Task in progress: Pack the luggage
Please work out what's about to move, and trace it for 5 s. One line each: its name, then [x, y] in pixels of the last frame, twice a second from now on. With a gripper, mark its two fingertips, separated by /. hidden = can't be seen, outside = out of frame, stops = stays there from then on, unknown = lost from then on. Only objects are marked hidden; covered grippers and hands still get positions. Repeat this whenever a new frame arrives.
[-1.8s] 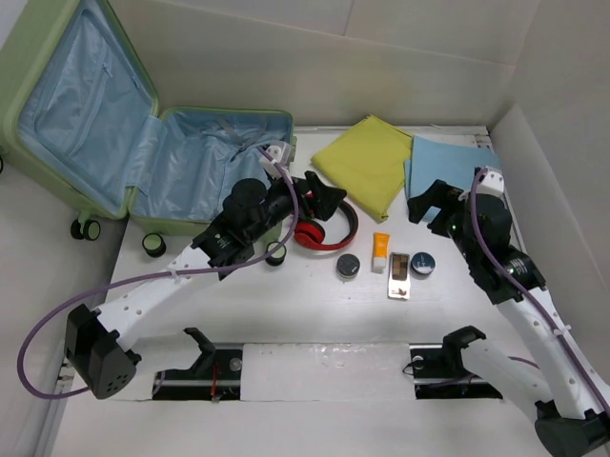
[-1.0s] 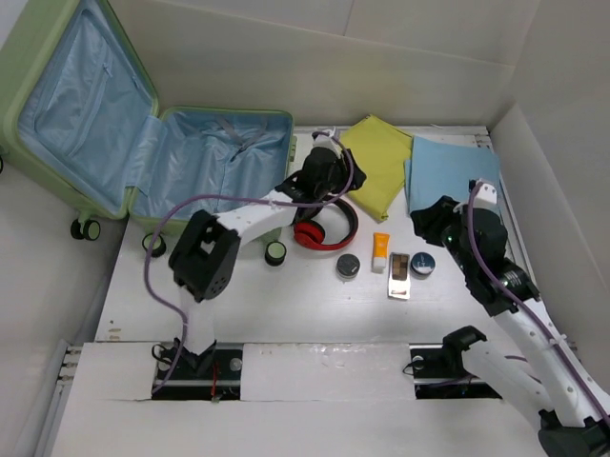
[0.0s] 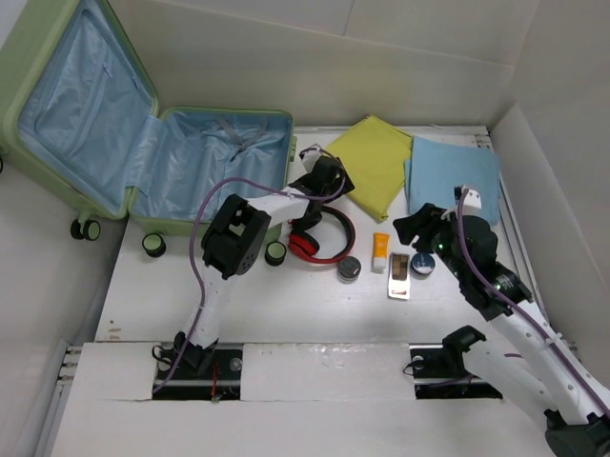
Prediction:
folded yellow cloth: [368, 164] [369, 164] [370, 164] [356, 151] [305, 133] [252, 152] [221, 172] stops
robot's left gripper: [329, 195]/[350, 184] [347, 188]/[360, 177] [354, 184]/[356, 182] [357, 158]/[359, 157] [255, 96]/[257, 94] [204, 159]/[206, 157] [168, 176]/[174, 170] [199, 151]/[223, 136] [389, 193]/[414, 197] [376, 196]/[400, 198] [383, 201]/[406, 204]
robot's right gripper: [396, 219]/[413, 223] [394, 220]/[411, 223] [393, 220]/[410, 223] [393, 219]/[410, 221] [396, 219]/[412, 220] [403, 220]/[418, 220] [400, 227]/[416, 229] [400, 222]/[421, 227] [468, 197]/[472, 200] [481, 189]/[499, 215] [487, 202]/[496, 218]

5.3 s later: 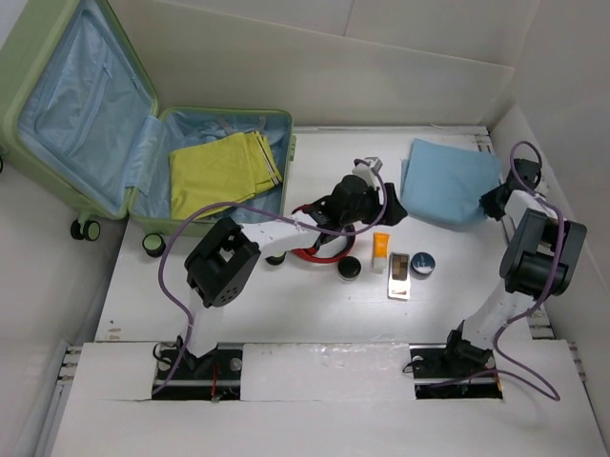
folded light blue cloth: [450, 183] [417, 177] [407, 176] [413, 176] [416, 175] [397, 164] [331, 162] [231, 165] stops
robot's left gripper: [383, 209]/[405, 211] [370, 209]/[392, 209] [359, 205]/[380, 196] [368, 197]/[386, 186] [380, 193]/[382, 192] [381, 167]/[383, 166] [251, 111]/[253, 110] [180, 171]/[182, 168] [164, 163]/[183, 138] [265, 215]/[290, 207] [254, 218]/[276, 216]
robot's right gripper: [483, 206]/[485, 208] [411, 199]/[423, 213] [433, 181]/[450, 199] [425, 187]/[444, 201] [428, 196]/[447, 205] [431, 200]/[451, 207] [429, 205]/[450, 213] [424, 213]/[446, 221] [404, 230]/[415, 234] [344, 229]/[371, 232] [352, 233]/[352, 233]

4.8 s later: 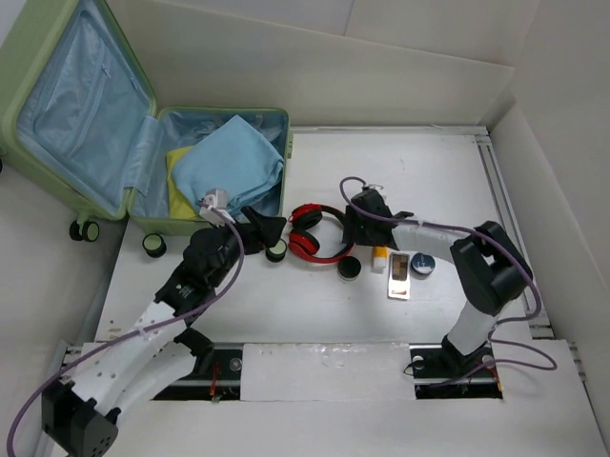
red and black headphones: [321, 233] [329, 210] [256, 144] [211, 189] stops
round jar with black lid: [349, 268] [349, 268] [349, 268] [349, 268] [349, 268] hidden hidden hidden hidden [258, 150] [258, 150]
robot's left gripper: [260, 223]/[283, 218] [234, 207]/[257, 209] [223, 209]/[247, 212] [240, 206]/[266, 206] [319, 254]/[351, 262] [328, 267]/[359, 279] [340, 259]/[359, 267] [326, 227]/[346, 231] [247, 123]/[268, 112] [283, 164]/[315, 157] [352, 232]/[382, 242]
robot's right gripper: [345, 236]/[366, 239] [362, 214]/[363, 215] [279, 142]/[282, 143] [299, 165]/[321, 171] [384, 191]/[412, 203] [401, 198]/[428, 210] [402, 198]/[429, 209] [405, 199]/[432, 209] [400, 206]/[426, 216] [406, 205]/[431, 215] [429, 204]/[442, 212]

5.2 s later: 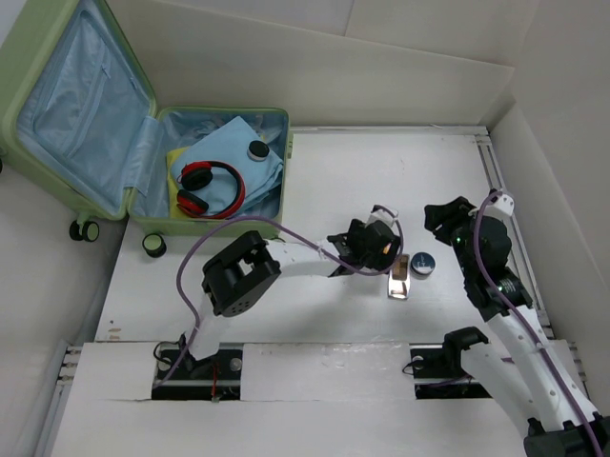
orange tube with white cap: [380, 251] hidden hidden hidden [239, 164] stops
rectangular eyeshadow palette: [399, 276] [399, 276] [399, 276] [399, 276] [399, 276] hidden hidden [396, 276] hidden [234, 146] [234, 146]
robot's left gripper: [360, 247]/[387, 258] [371, 249]/[383, 254] [344, 218]/[355, 220] [233, 160]/[260, 144] [351, 231]/[383, 238] [381, 278]/[410, 294] [389, 273]/[413, 285] [368, 267]/[384, 273] [266, 164]/[282, 158] [270, 170]/[300, 160] [389, 246]/[420, 260]
robot's right gripper: [429, 205]/[442, 212] [427, 205]/[440, 212] [424, 204]/[441, 214] [422, 205]/[439, 214] [428, 203]/[446, 213] [431, 203]/[451, 215] [431, 203]/[451, 215] [430, 203]/[450, 215] [428, 203]/[448, 214] [425, 204]/[445, 215] [456, 184]/[481, 201]

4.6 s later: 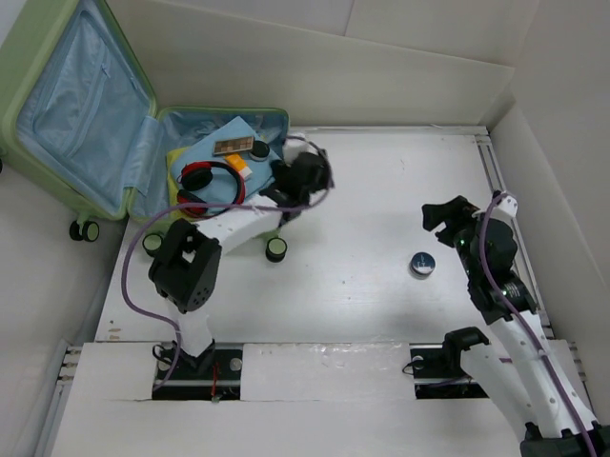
green suitcase: [139, 134] [139, 134] [139, 134] [139, 134] [139, 134] [139, 134] [139, 134] [139, 134] [145, 132] [177, 140] [228, 154]
round jar with dark blue lid: [422, 265] hidden hidden hidden hidden hidden [262, 163] [262, 163] [262, 163] hidden hidden
robot's left gripper: [293, 178]/[324, 172] [397, 251]/[428, 267] [412, 250]/[440, 270] [404, 252]/[422, 264] [298, 160]/[319, 157] [231, 158]/[258, 142] [93, 156]/[113, 122] [40, 201]/[54, 168] [36, 163]/[38, 159] [125, 189]/[129, 185] [222, 179]/[238, 176]
robot's right gripper: [427, 204]/[447, 215] [458, 183]/[483, 199] [449, 186]/[475, 201] [447, 186]/[472, 201] [426, 196]/[451, 209] [387, 208]/[405, 214] [352, 213]/[366, 213] [344, 217]/[360, 215] [336, 226]/[352, 223] [336, 225]/[354, 222] [324, 206]/[348, 206]

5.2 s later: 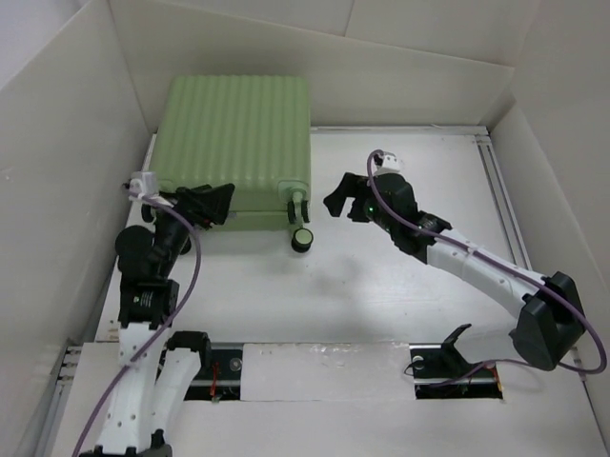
green suitcase: [232, 155] [231, 155] [231, 154] [283, 162] [283, 162] [283, 162] [315, 157] [346, 153] [362, 150] stops
robot's left gripper: [210, 184]/[231, 182] [197, 194]/[216, 181] [182, 194]/[204, 179] [187, 191]/[210, 177] [199, 182]/[215, 162] [193, 184]/[211, 166] [196, 190]/[216, 172] [198, 195]/[218, 177] [281, 209]/[298, 204] [255, 197]/[273, 185] [271, 187]/[282, 174]
robot's right gripper: [325, 199]/[352, 202] [281, 214]/[309, 210] [286, 206]/[309, 205] [446, 130]/[470, 151] [332, 213]/[358, 207] [290, 234]/[315, 218] [295, 226]/[311, 219] [435, 178]/[459, 195] [446, 157]/[471, 177] [460, 119]/[481, 140] [411, 117]/[430, 131]

